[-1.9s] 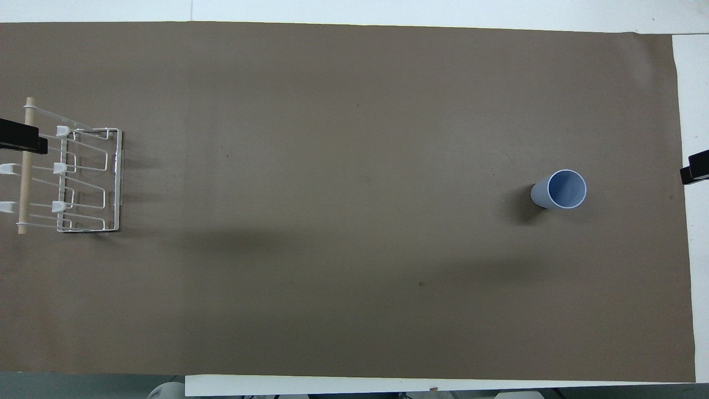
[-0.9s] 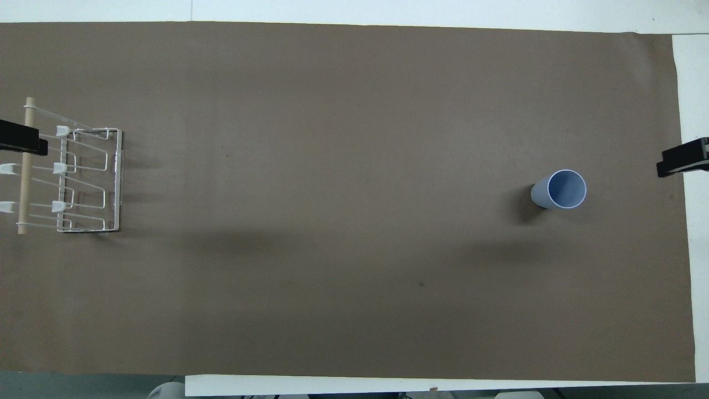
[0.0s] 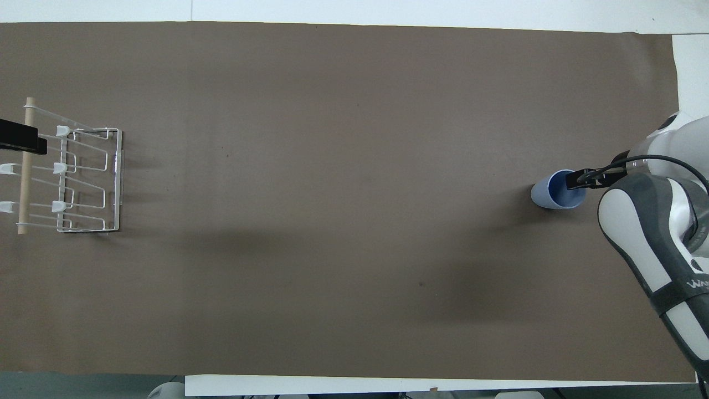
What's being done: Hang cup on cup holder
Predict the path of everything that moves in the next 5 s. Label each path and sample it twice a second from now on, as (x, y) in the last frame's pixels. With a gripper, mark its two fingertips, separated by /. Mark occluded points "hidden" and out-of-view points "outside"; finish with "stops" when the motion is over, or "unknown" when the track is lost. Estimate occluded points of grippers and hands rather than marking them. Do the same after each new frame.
light blue cup: (558, 190) (558, 190) (535, 183) (494, 176) (403, 173) (331, 172) (321, 179) stops
robot's left gripper: (31, 148)/outside (31, 148)/outside (31, 148)/outside (31, 148)/outside (41, 151)/outside (82, 155)/(32, 171) (167, 145)/(126, 188) (226, 135)/(213, 194) (285, 150)/(288, 207) (303, 165)/(307, 219) (304, 164)/(309, 213)
robot's right gripper: (610, 182)/(568, 184) (585, 185)/(558, 188) (561, 183)/(559, 184) (509, 178)/(508, 178) (413, 178)/(412, 177) (339, 186)/(337, 185) (336, 190)/(335, 189) stops

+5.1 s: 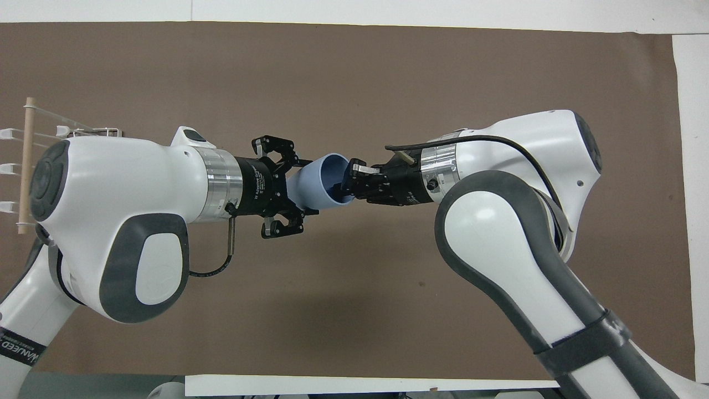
light blue cup: (319, 183) (319, 183) (319, 185) (265, 183) (162, 175) hidden hidden (15, 95) (22, 98) (20, 98) (17, 102)
robot's left gripper: (304, 165)/(310, 210) (305, 166)/(310, 208) (302, 168)/(307, 210) (253, 168)/(256, 208) (145, 158)/(143, 197) (32, 127)/(22, 169) outside (17, 78)/outside (34, 90)/(1, 118) (32, 88)/outside (27, 92)/outside
robot's right gripper: (338, 192)/(336, 192) (339, 192)/(335, 190) (359, 190)/(329, 173) (443, 167)/(405, 150) (552, 164)/(503, 157) (701, 169)/(637, 169) outside/(665, 179) outside/(656, 182) outside/(659, 182) stops

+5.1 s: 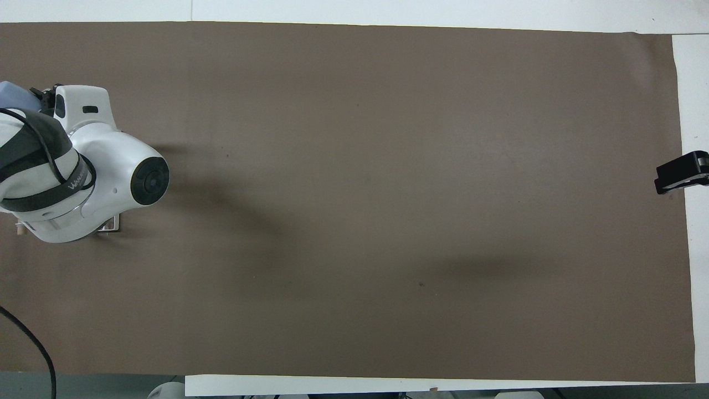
light blue cup: (16, 103) (11, 106) (24, 109) (33, 111) hidden hidden (82, 135) stops
robot's left gripper: (22, 94)/outside (17, 97)/outside (33, 98)/(1, 126) (42, 100)/(12, 128) (43, 100)/(7, 136) (30, 82)/outside (61, 106)/(9, 138) (75, 141)/(14, 148) (40, 120)/outside (38, 111)/outside (43, 110)/outside

